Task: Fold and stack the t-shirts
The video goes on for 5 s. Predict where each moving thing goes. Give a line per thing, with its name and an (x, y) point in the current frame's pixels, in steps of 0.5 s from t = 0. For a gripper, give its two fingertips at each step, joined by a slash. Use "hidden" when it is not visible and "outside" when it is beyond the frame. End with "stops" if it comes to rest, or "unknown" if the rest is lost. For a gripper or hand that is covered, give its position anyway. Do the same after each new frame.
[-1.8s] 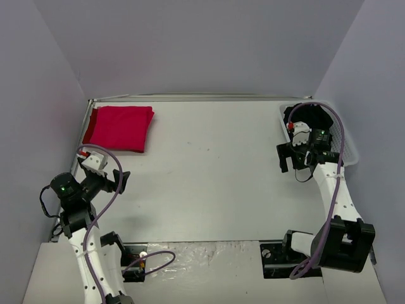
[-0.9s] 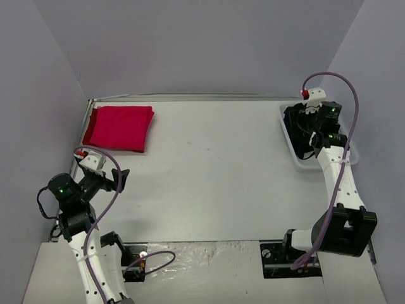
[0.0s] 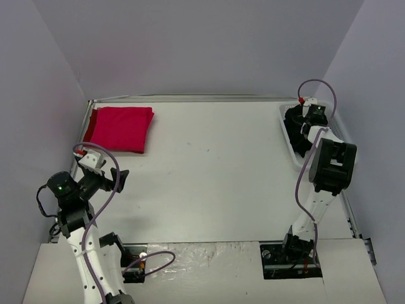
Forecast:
black t-shirt with blue star: (309, 127) (309, 127) (308, 128) (311, 129) (275, 139) (237, 150) (227, 184) stops
left gripper: (113, 168)/(128, 170) (113, 168)/(128, 170) (114, 170)/(130, 172) (115, 172)/(132, 172) (115, 172)/(132, 172) (115, 172)/(132, 172) (116, 167)/(131, 168) (140, 163)/(154, 160) (175, 155)/(187, 150) (194, 143)/(203, 138) (199, 141)/(207, 137)
right gripper: (297, 126)/(306, 127) (301, 125)/(304, 126) (307, 113)/(311, 114) (315, 112)/(319, 113) (288, 114)/(291, 116) (259, 117)/(262, 119) (256, 162)/(269, 153) (261, 174)/(274, 165) (267, 176)/(281, 168) stops

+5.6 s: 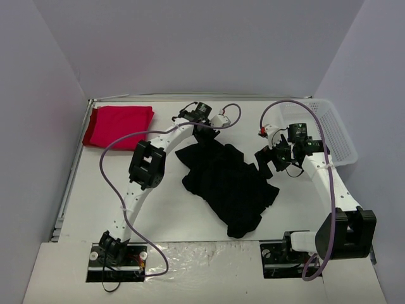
black t-shirt with blue star: (227, 184) (225, 182) (209, 171) (207, 170) (206, 169) (200, 161) (191, 148) (194, 156) (197, 161) (197, 163) (200, 174)
left gripper: (203, 141)/(209, 139) (200, 135)/(203, 134) (165, 113)/(169, 111) (155, 114)/(159, 113) (152, 116)/(155, 115) (148, 119)/(151, 118) (129, 136)/(133, 134) (143, 164)/(147, 162) (155, 176)/(158, 173) (163, 183)/(165, 180) (159, 192)/(168, 190)
right gripper: (267, 178)/(280, 170) (265, 178)/(278, 171) (236, 176)/(249, 176) (192, 190)/(207, 195) (196, 194)/(208, 200) (215, 175)/(220, 177) (234, 135)/(238, 136) (227, 133)/(231, 134) (228, 148)/(234, 147) (233, 166)/(242, 159) (228, 166)/(237, 159)

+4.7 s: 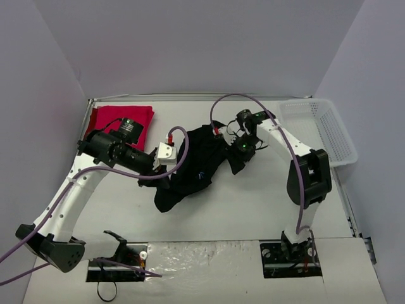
black t-shirt with blue star: (197, 163) (199, 176) (198, 180) (197, 181) (197, 181) (197, 180) (197, 176) (177, 163) (173, 166) (172, 169) (178, 165)
left gripper: (166, 186)/(168, 182) (157, 187)/(167, 185) (153, 175)/(166, 173) (171, 153)/(182, 149) (187, 134)/(196, 130) (187, 129)/(190, 128) (181, 110)/(185, 109) (136, 110)/(139, 108) (131, 120)/(135, 117) (131, 128)/(134, 125) (128, 130)/(131, 127)
right gripper: (235, 173)/(246, 164) (227, 164)/(237, 158) (227, 158)/(235, 154) (233, 166)/(241, 159) (240, 175)/(247, 166) (241, 179)/(250, 171) (243, 181)/(252, 172) (238, 165)/(246, 158) (230, 158)/(235, 154) (227, 149)/(230, 148) (240, 136)/(243, 137)

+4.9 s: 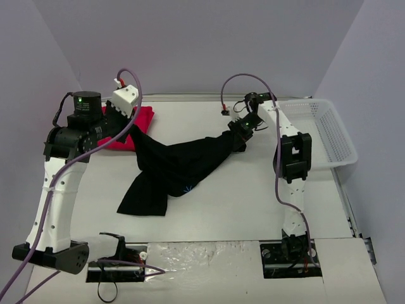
black t-shirt with blue star: (176, 166) (185, 162) (196, 145) (196, 143) (179, 161) (178, 163) (178, 163) (178, 163) (183, 162) (198, 162) (198, 186)
left gripper: (130, 129)/(133, 127) (123, 131)/(125, 129) (112, 130)/(115, 127) (114, 135)/(117, 132) (121, 143)/(124, 140) (123, 150)/(126, 148) (121, 154)/(124, 151) (121, 156)/(124, 154) (120, 154)/(123, 152) (115, 171)/(117, 168) (124, 191)/(132, 186)
right gripper: (235, 139)/(238, 141) (252, 127)/(255, 129) (285, 111)/(288, 113) (278, 108)/(282, 109) (253, 129)/(264, 124) (251, 138)/(261, 132) (233, 130)/(242, 132) (233, 131)/(238, 132) (242, 125)/(245, 126) (263, 129)/(266, 130) (264, 135)/(267, 135)

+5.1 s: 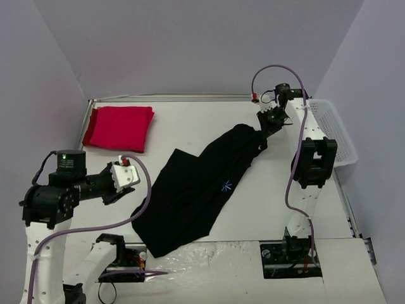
black t-shirt with blue star: (197, 190) (197, 190) (197, 190) (197, 190) (197, 190) (197, 190) (197, 190) (193, 184) (192, 148) (198, 157) (207, 152)
left gripper: (125, 193)/(135, 189) (141, 161)/(152, 157) (155, 144)/(164, 142) (163, 150)/(171, 149) (170, 152)/(177, 150) (174, 151)/(179, 150) (175, 150)/(178, 150) (163, 142)/(166, 142) (131, 112)/(134, 110) (108, 128)/(111, 125) (98, 124)/(101, 122)
right gripper: (263, 136)/(266, 136) (260, 139)/(263, 139) (258, 143)/(261, 143) (256, 147)/(259, 147) (255, 149)/(258, 149) (254, 150)/(258, 150) (255, 150)/(258, 150) (259, 143)/(262, 143) (277, 115)/(280, 116) (297, 126)/(300, 127) (316, 117)/(318, 120)

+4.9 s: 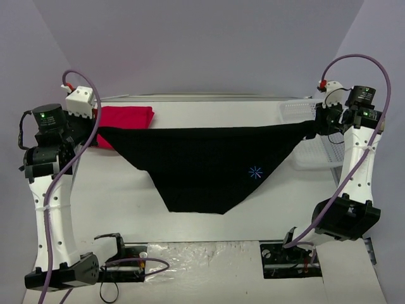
black t-shirt with blue star: (205, 160) (211, 131) (216, 114) (218, 159) (221, 160) (219, 153) stops
left gripper: (96, 131)/(99, 129) (103, 106)/(106, 104) (105, 89)/(108, 86) (83, 108)/(86, 105) (107, 105)/(110, 103) (146, 117)/(156, 111) (149, 161)/(164, 152) (146, 204)/(164, 196) (149, 213)/(168, 208) (152, 218)/(172, 213) (152, 217)/(173, 213)
right gripper: (316, 127)/(318, 129) (317, 93)/(319, 97) (319, 69)/(321, 73) (330, 89)/(332, 93) (311, 98)/(313, 100) (287, 116)/(298, 114) (287, 138)/(301, 135) (279, 156)/(293, 155) (273, 163)/(287, 164) (270, 165)/(284, 167) (270, 165)/(284, 167)

